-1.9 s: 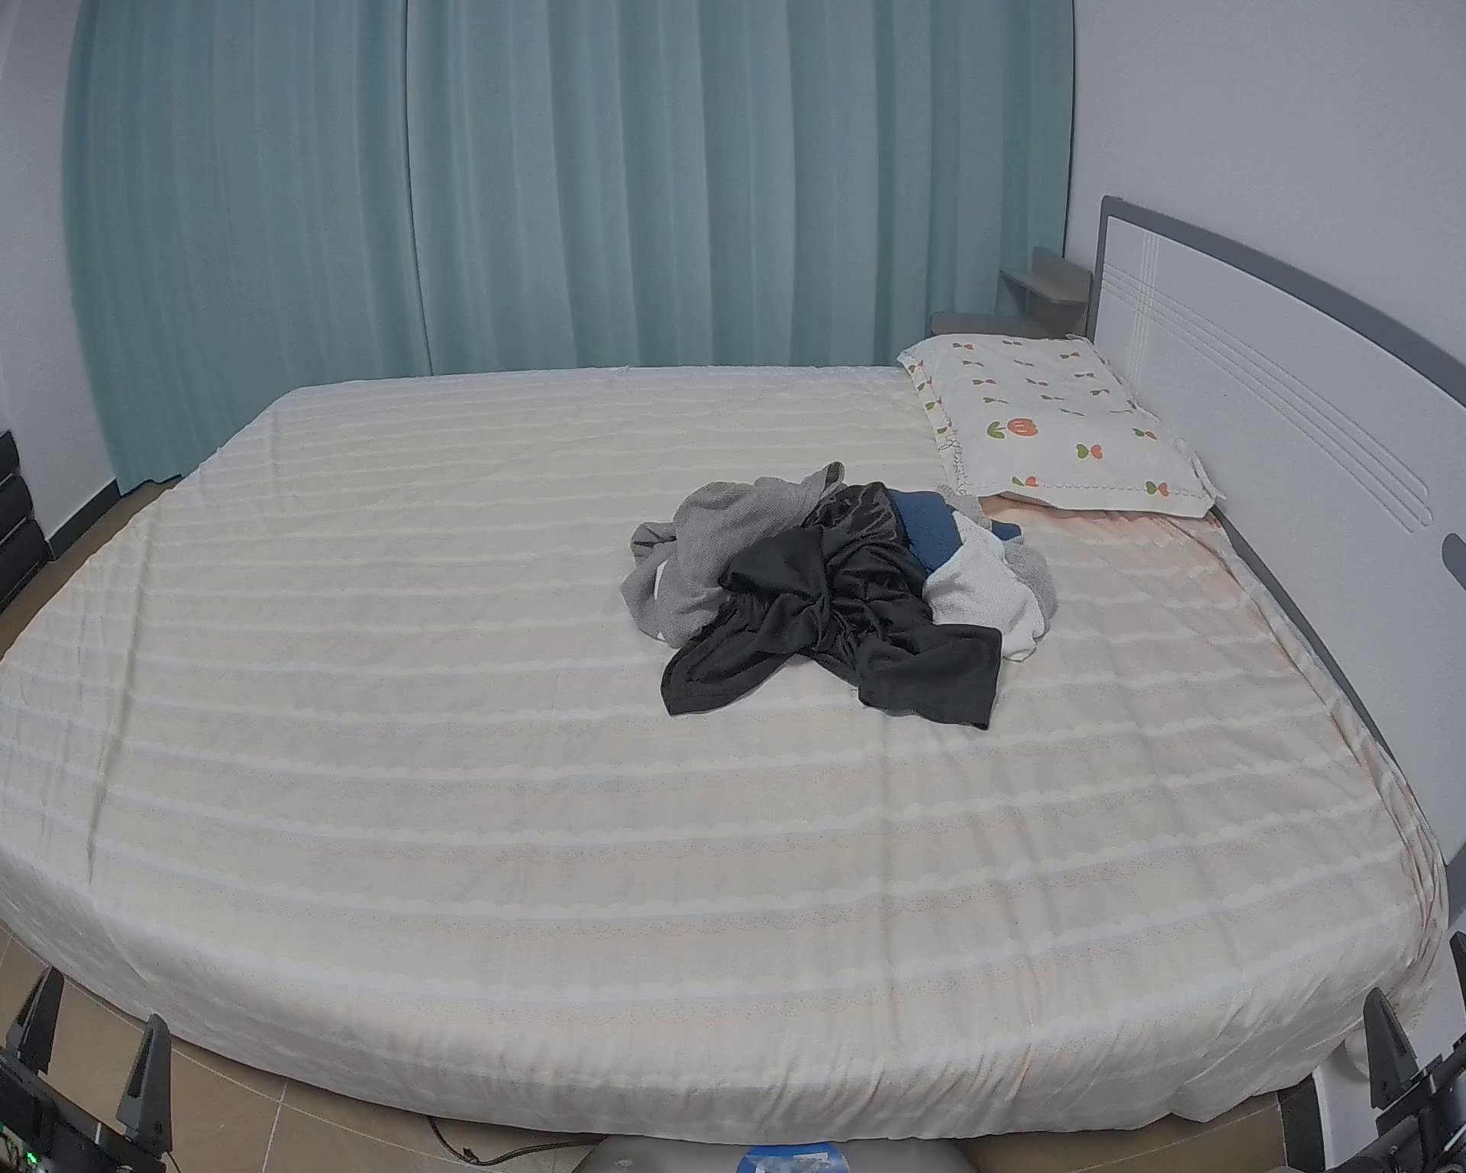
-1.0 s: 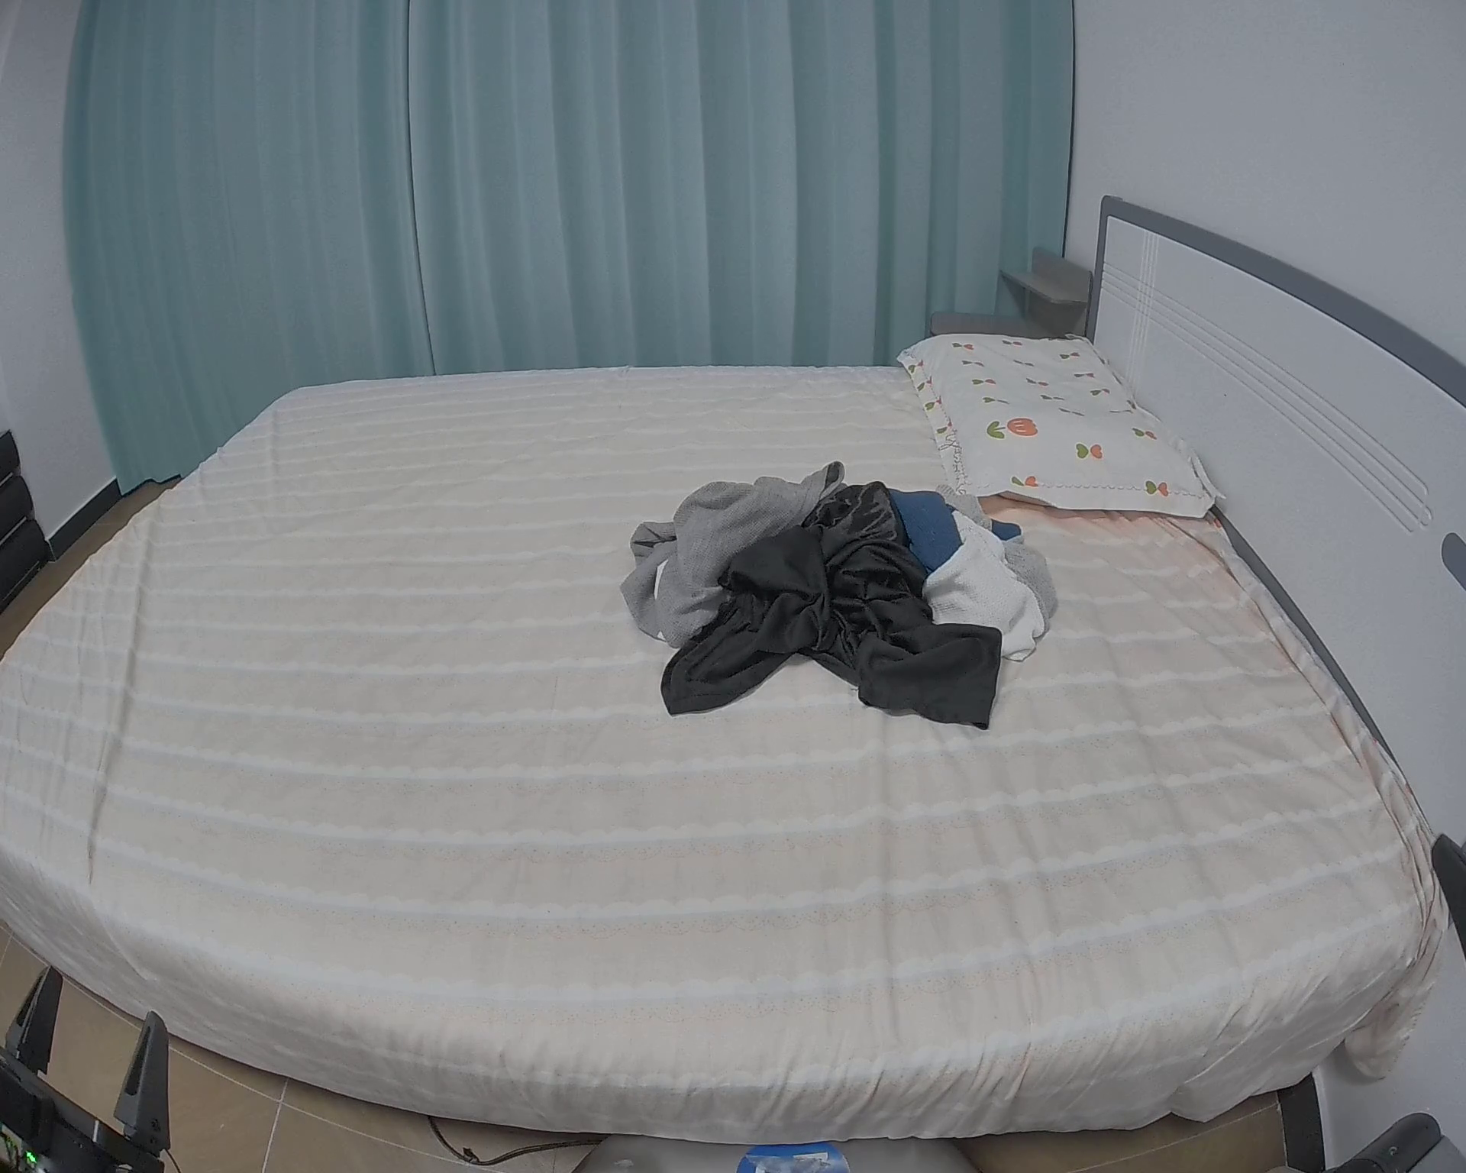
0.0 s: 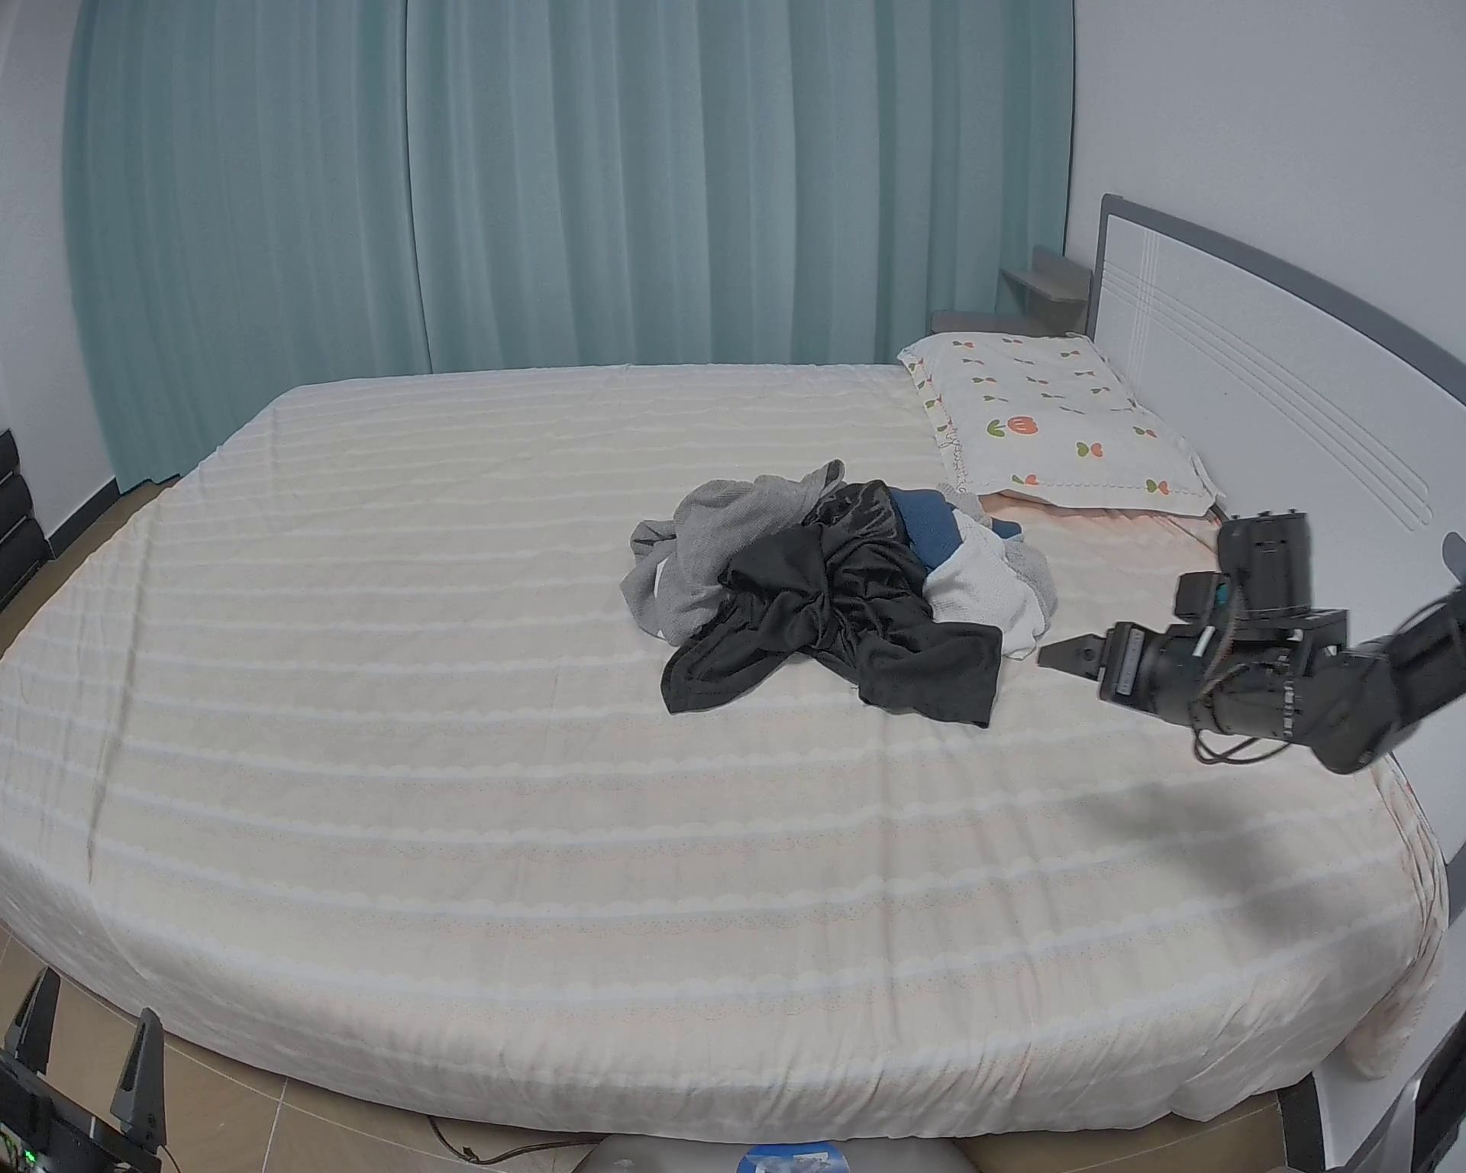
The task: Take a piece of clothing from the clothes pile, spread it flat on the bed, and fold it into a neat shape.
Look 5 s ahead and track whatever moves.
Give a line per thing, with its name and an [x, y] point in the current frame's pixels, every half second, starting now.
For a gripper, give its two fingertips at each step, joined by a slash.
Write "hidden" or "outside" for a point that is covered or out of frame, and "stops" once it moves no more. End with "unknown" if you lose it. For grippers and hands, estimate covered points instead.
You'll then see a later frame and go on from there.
black T-shirt: [829, 628] [829, 628] [829, 627] [829, 626] [830, 627] [852, 636] [902, 655] [954, 661] [964, 653] stops
robot's left gripper: [59, 975]/[154, 1016] [58, 975]/[152, 1014] [57, 974]/[152, 1014] [57, 974]/[152, 1014] [57, 974]/[152, 1015] [59, 974]/[157, 1018] outside/[47, 929] [136, 810]/[234, 874] [401, 821]/[517, 876] [620, 829]/[734, 871] [680, 797]/[783, 823]
robot's right gripper: [1045, 654]/[1130, 683] [916, 672]/[991, 711] [940, 669]/[1010, 708] [951, 676]/[968, 688] [978, 697]/[982, 701] [1002, 702]/[1006, 706] [1082, 532]/[1084, 537] [1137, 408]/[1137, 414] [1140, 366]/[1140, 373] [1125, 363]/[1125, 370] [1125, 353]/[1126, 360]

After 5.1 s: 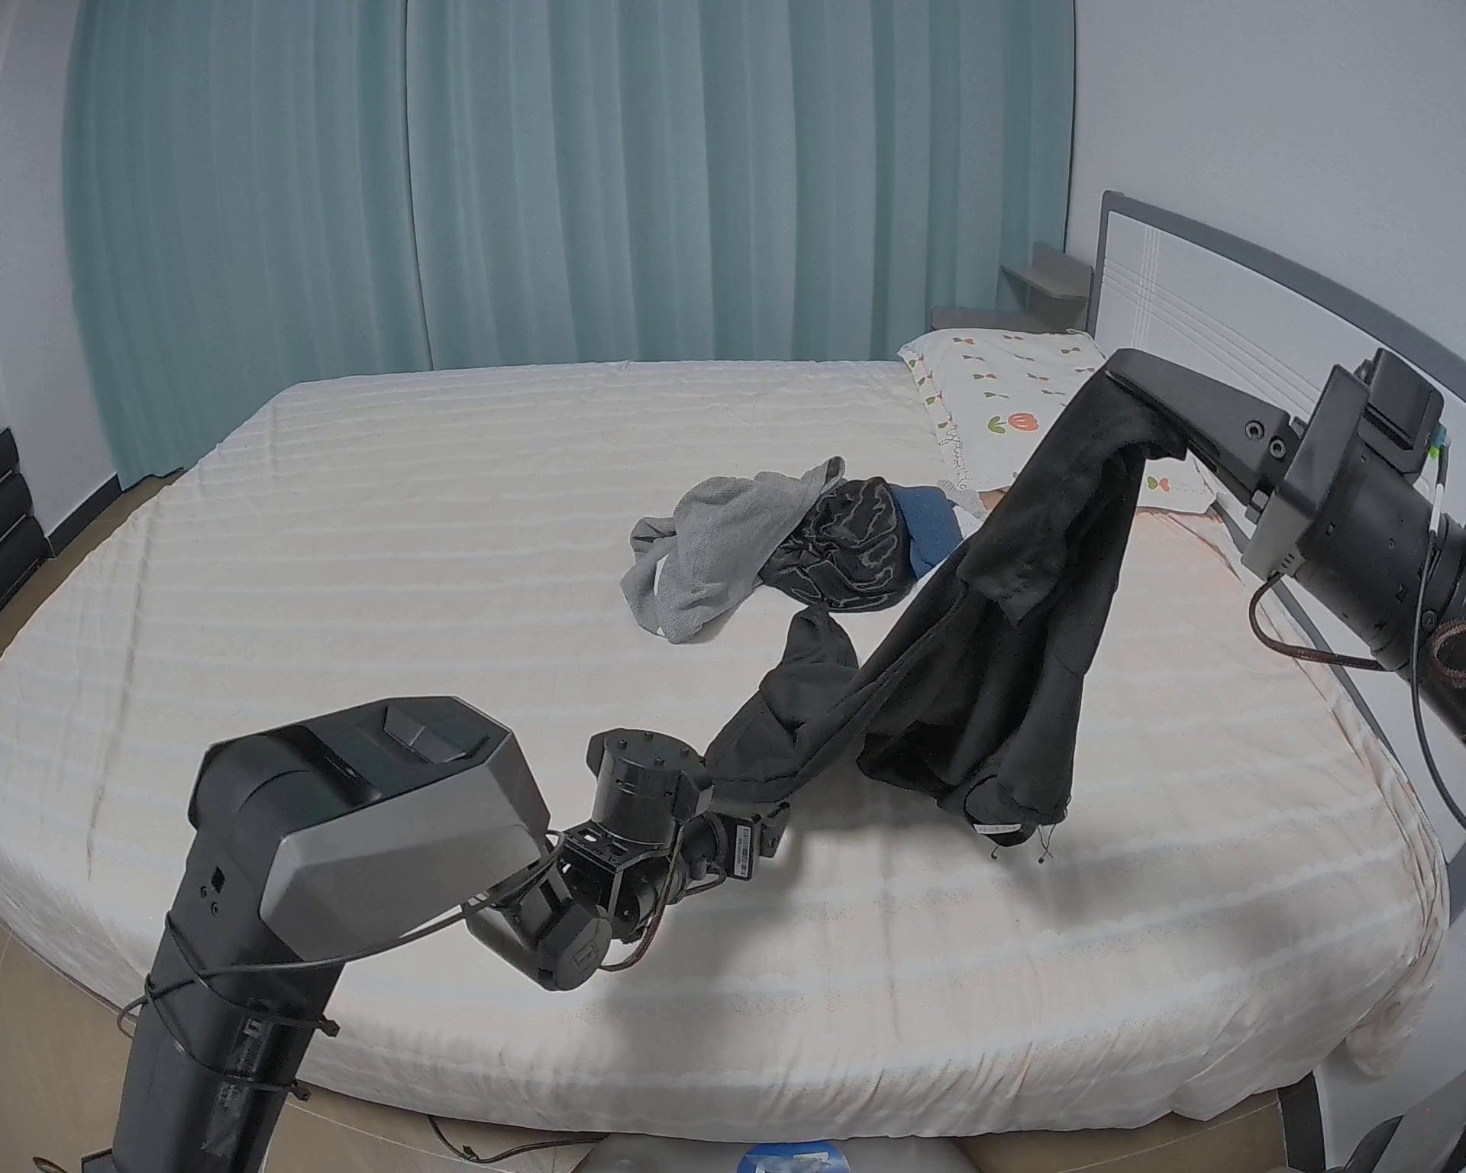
black T-shirt: [964, 646] [960, 680] [907, 639] [841, 669] [810, 764] [798, 794] [800, 782] [809, 770] [843, 772] [859, 793] [872, 798]
robot's left gripper: [682, 793]/[779, 811] [694, 768]/[699, 768] [552, 586]/[558, 584] [462, 540]/[467, 535] [538, 761]/[544, 758] [537, 801]/[543, 797] [530, 777]/[535, 773] [527, 776]/[532, 772] [523, 765]/[528, 761] stops
robot's right gripper: [1126, 354]/[1127, 360] [1120, 397]/[1122, 403] [1078, 379]/[1081, 384] [1083, 369]/[1085, 374] [988, 635]/[992, 639] [993, 680]/[996, 685] [993, 682]/[996, 686] [994, 683]/[997, 687] [999, 683]/[1003, 687] [1004, 671]/[1008, 675] [1007, 662]/[1010, 666]

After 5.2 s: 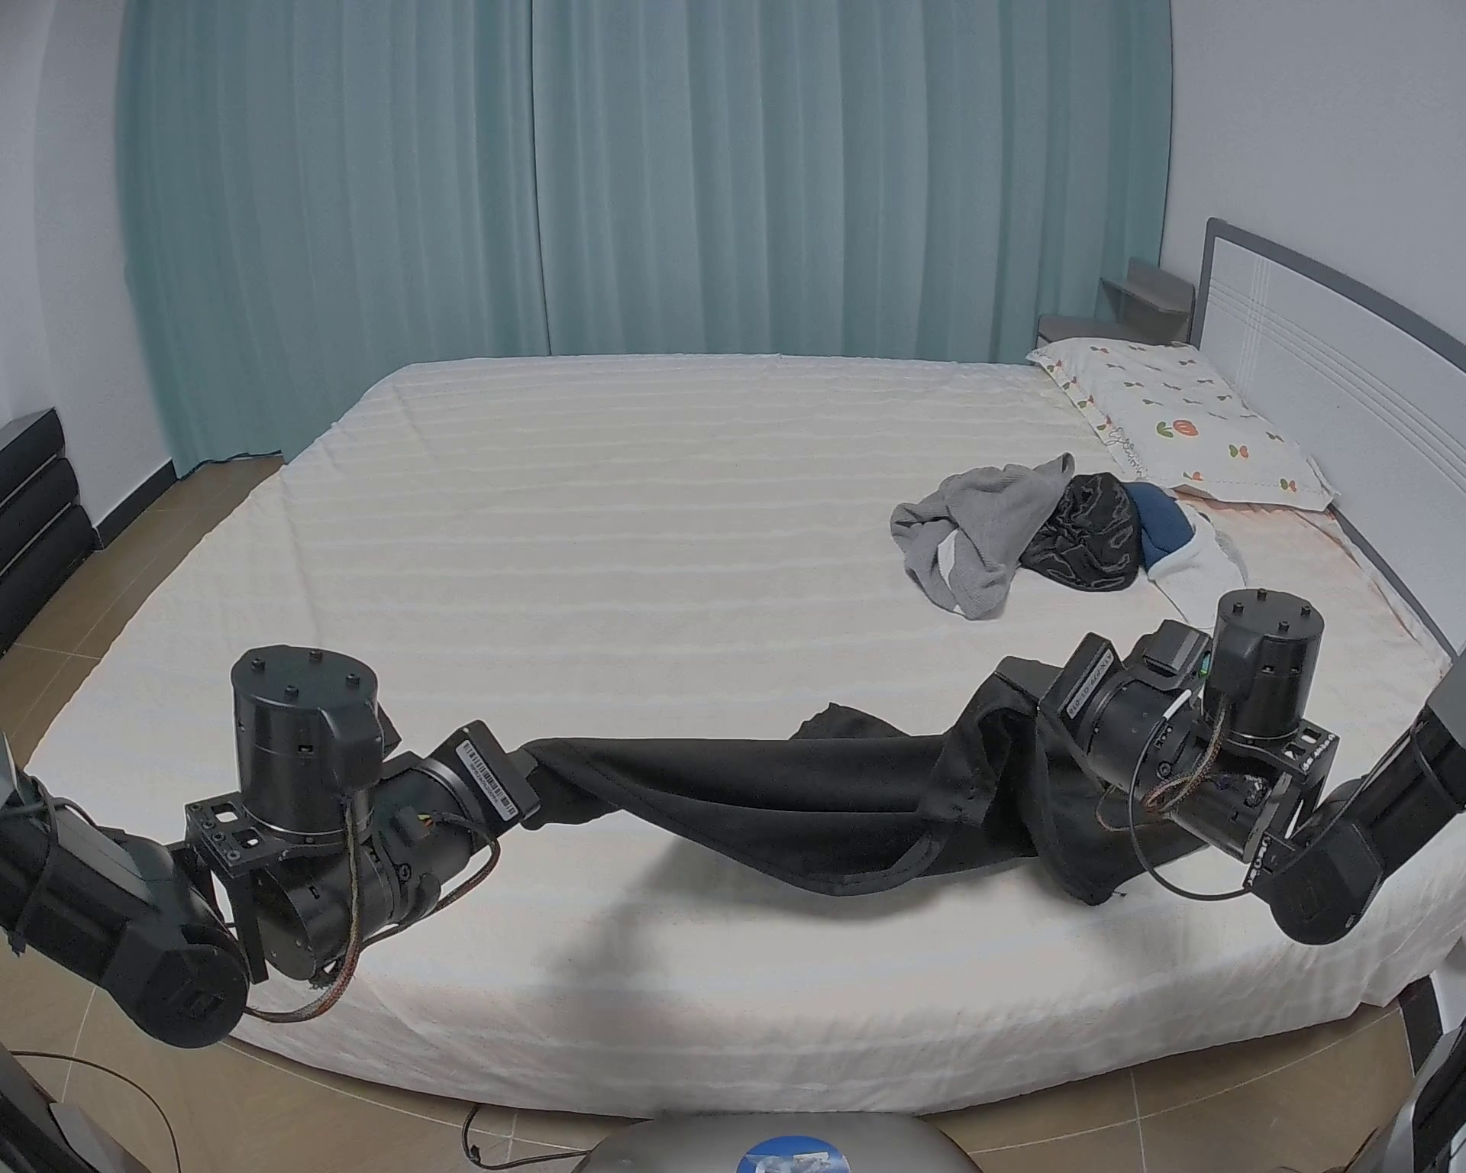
black T-shirt: [877, 800] [882, 805] [888, 810] [896, 818] [904, 807] [909, 717] [894, 733] [878, 750] [861, 787] [849, 859] [847, 876]
robot's left gripper: [521, 768]/[527, 764] [522, 772]/[527, 768] [519, 775]/[524, 771] [496, 797]/[502, 793] [463, 811]/[468, 807] [377, 654]/[382, 648] [409, 371]/[415, 363] [522, 439]/[527, 433] [568, 551]/[572, 547] [593, 640]/[601, 634] [529, 713]/[603, 653]
robot's right gripper: [1008, 662]/[1011, 667] [1012, 662]/[1015, 666] [1014, 654]/[1017, 659] [1064, 661]/[1067, 666] [1157, 640]/[1159, 645] [1377, 374]/[1377, 381] [1369, 177]/[1371, 184] [1219, 264]/[1222, 269] [1118, 416]/[1121, 420] [1060, 550]/[1080, 570] [1055, 588]/[1109, 644]

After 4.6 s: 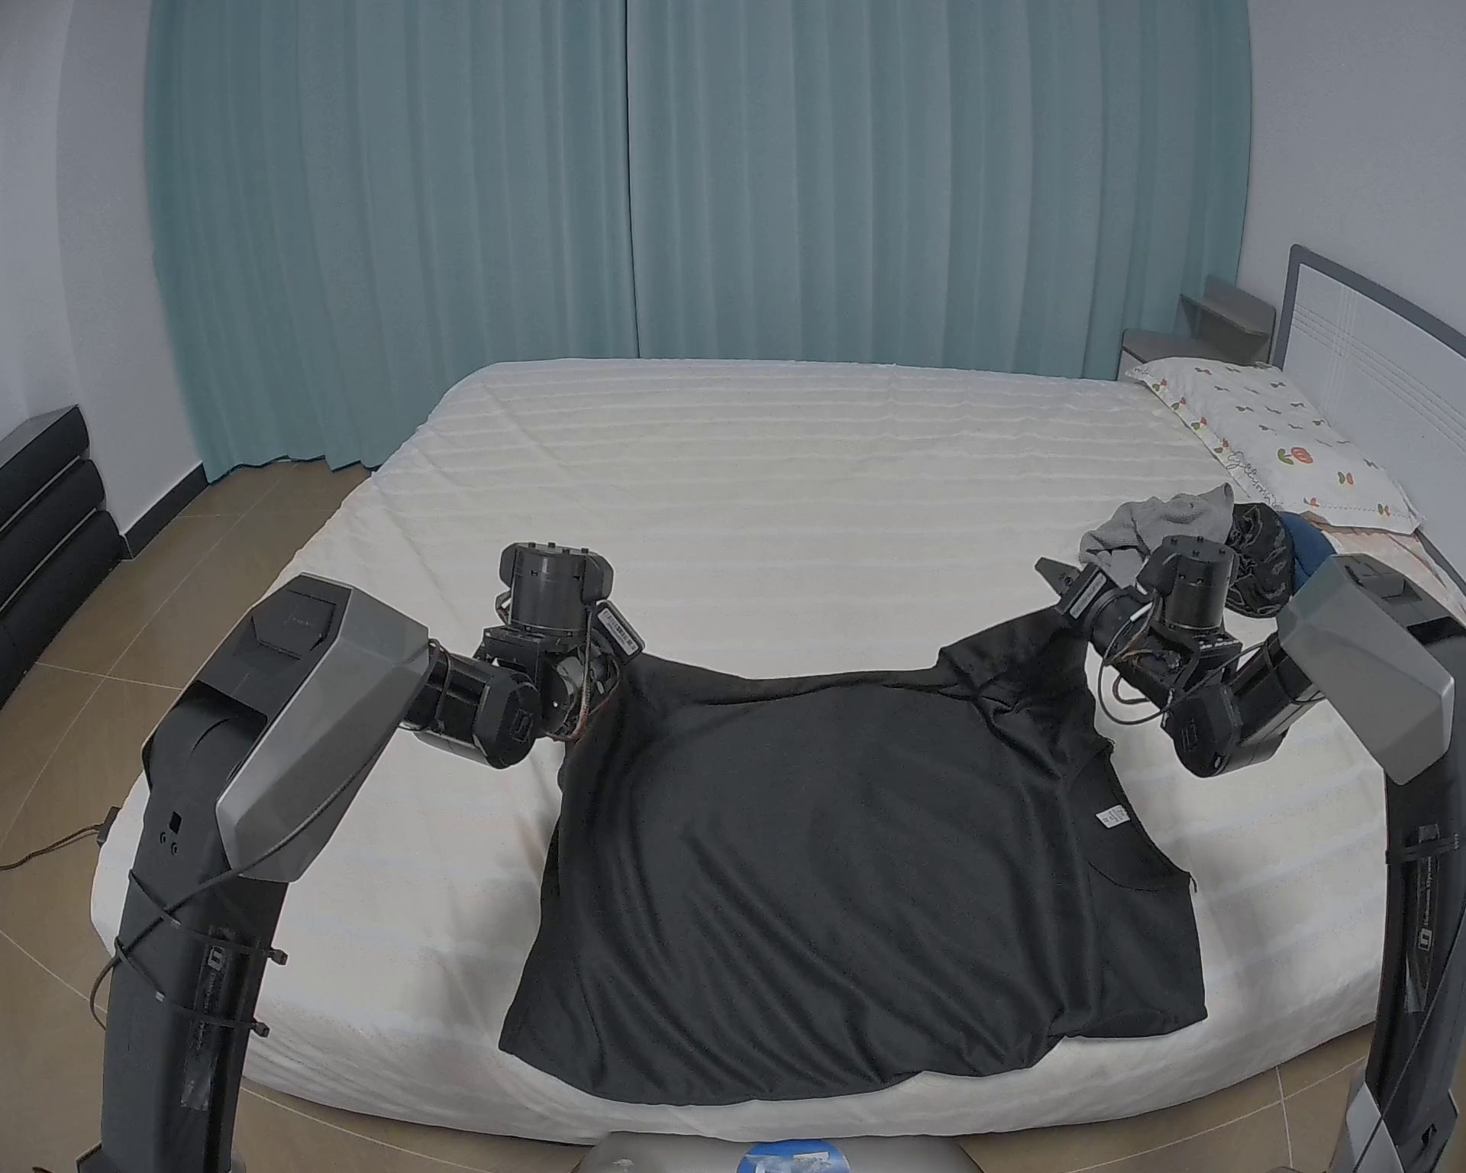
black T-shirt: [847, 871] [847, 877] [847, 877] [849, 877] [819, 879] [796, 872] [796, 846] [797, 813] stops
robot's left gripper: [586, 660]/[612, 639] [522, 717]/[595, 655] [486, 762]/[560, 688] [463, 825]/[521, 733] [482, 883]/[538, 790] [486, 895]/[545, 804] [480, 922]/[548, 842] [445, 963]/[526, 900] [454, 962]/[528, 904] [466, 944]/[471, 940] [459, 934]/[464, 930]
robot's right gripper: [1043, 563]/[1085, 605] [1071, 570]/[1120, 632] [1095, 605]/[1142, 673] [1115, 657]/[1147, 737] [1108, 695]/[1139, 775] [1096, 721]/[1132, 796] [1093, 734]/[1130, 807] [1090, 740]/[1129, 812] [1088, 744]/[1128, 815] [1087, 784]/[1140, 840] [1093, 821]/[1109, 835]

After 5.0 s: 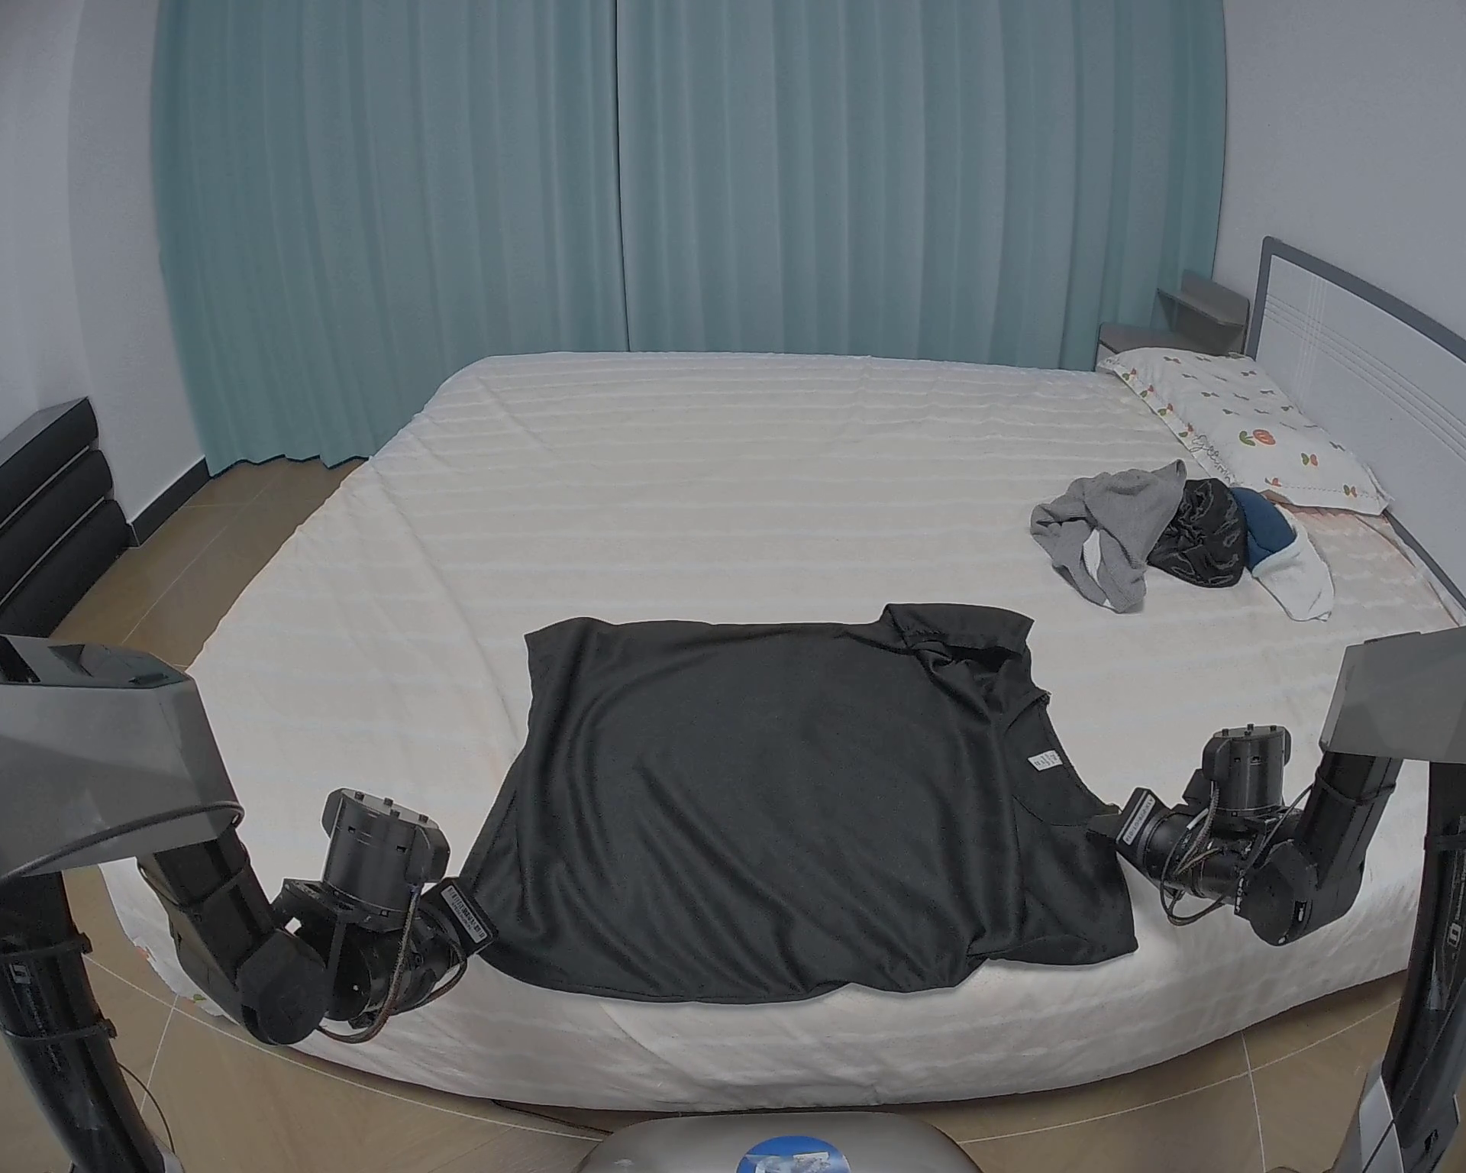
black T-shirt: [795, 804] [793, 788] [789, 772] [788, 765] [788, 765] [788, 765] [788, 765] [796, 769] [806, 777] [810, 797] [811, 815]
robot's left gripper: [459, 934]/[464, 930] [441, 903]/[446, 899] [438, 877]/[442, 872] [442, 880]/[446, 876] [442, 881]/[446, 877] [443, 882]/[448, 877] [444, 883]/[449, 879] [437, 871]/[442, 867] [411, 864]/[417, 859] [396, 929]/[402, 926] [408, 965]/[415, 962]
robot's right gripper: [1093, 821]/[1109, 835] [1100, 742]/[1103, 745] [1075, 662]/[1078, 665] [1029, 649]/[1077, 702] [1059, 713]/[1107, 771] [1057, 784]/[1104, 839] [1046, 809]/[1079, 847] [1102, 824]/[1105, 827] [1163, 834]/[1165, 837] [1189, 889]/[1192, 891] [1181, 930]/[1184, 932]

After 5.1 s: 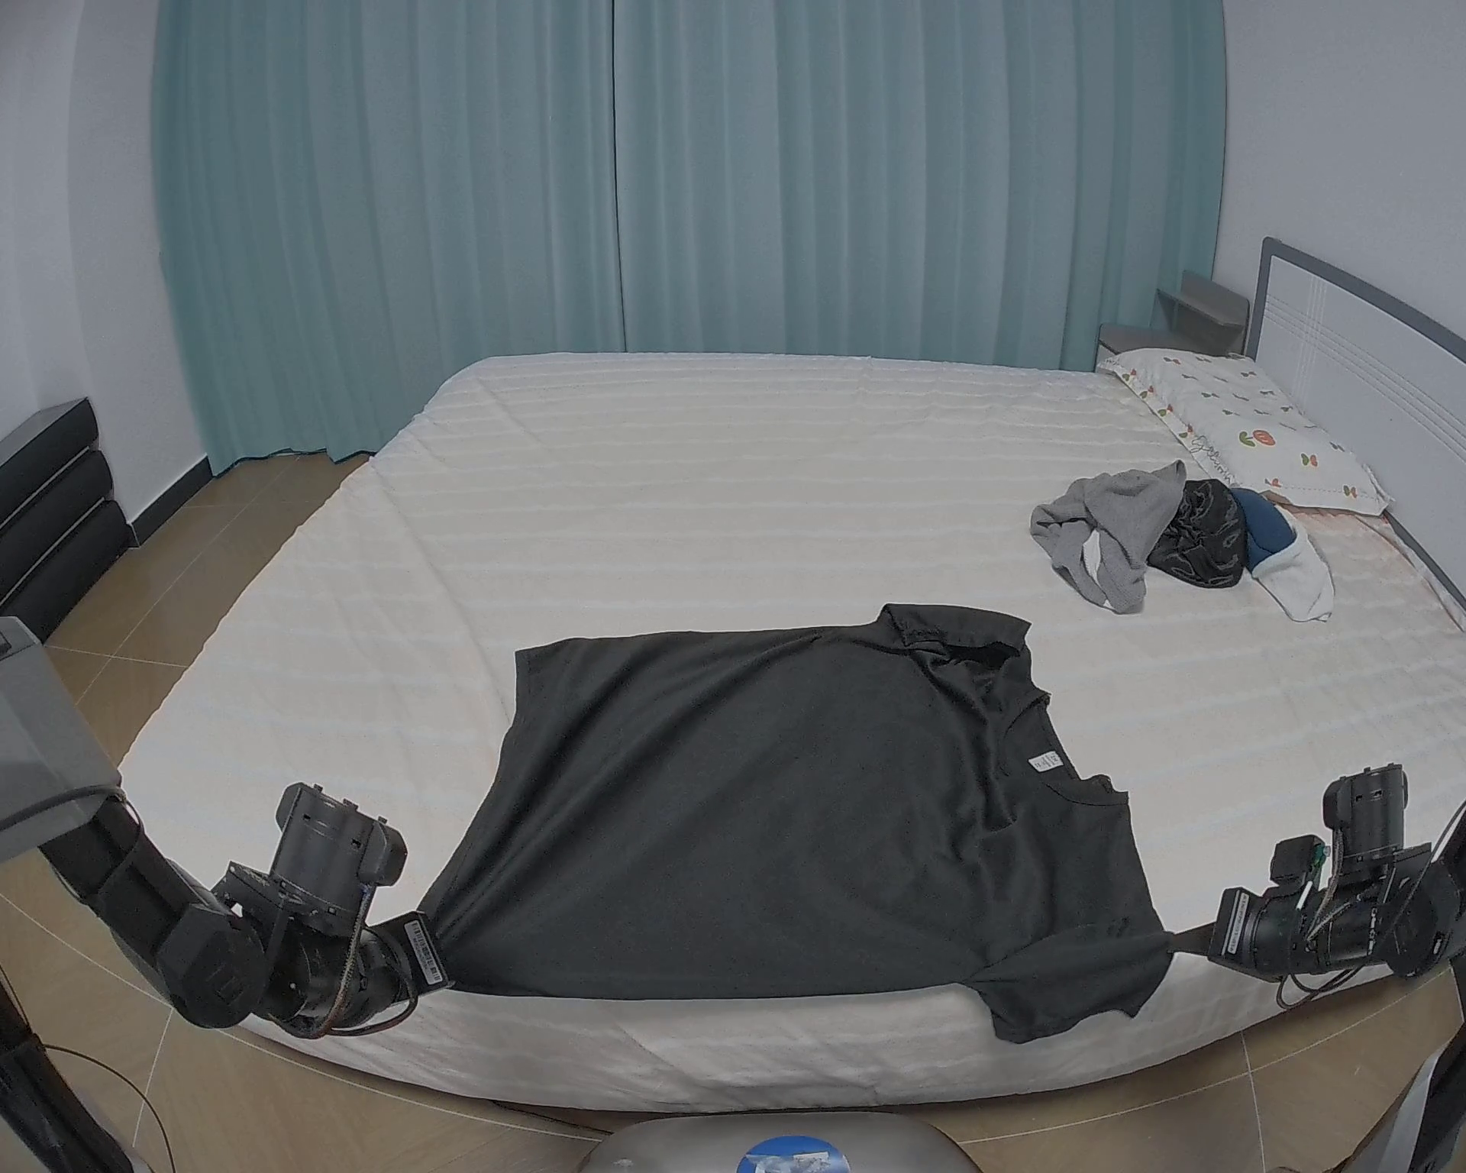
black T-shirt: [811, 818] [811, 824] [811, 829] [813, 829] [836, 836] [813, 856] [790, 876] [777, 890] stops
robot's left gripper: [411, 974]/[421, 970] [376, 984]/[478, 947] [380, 954]/[475, 903] [381, 946]/[470, 886] [382, 934]/[470, 873] [391, 930]/[475, 863] [401, 952]/[491, 889] [401, 925]/[488, 857] [432, 797]/[504, 719] [462, 701]/[523, 638] [466, 717]/[522, 661]
robot's right gripper: [1174, 939]/[1180, 941] [1124, 866]/[1187, 897] [1091, 819]/[1144, 875] [1097, 797]/[1138, 866] [1097, 793]/[1138, 862] [1098, 785]/[1137, 854] [1097, 785]/[1137, 854] [1095, 786]/[1136, 855] [1091, 793]/[1132, 861] [1083, 802]/[1125, 869] [1073, 807]/[1113, 878]

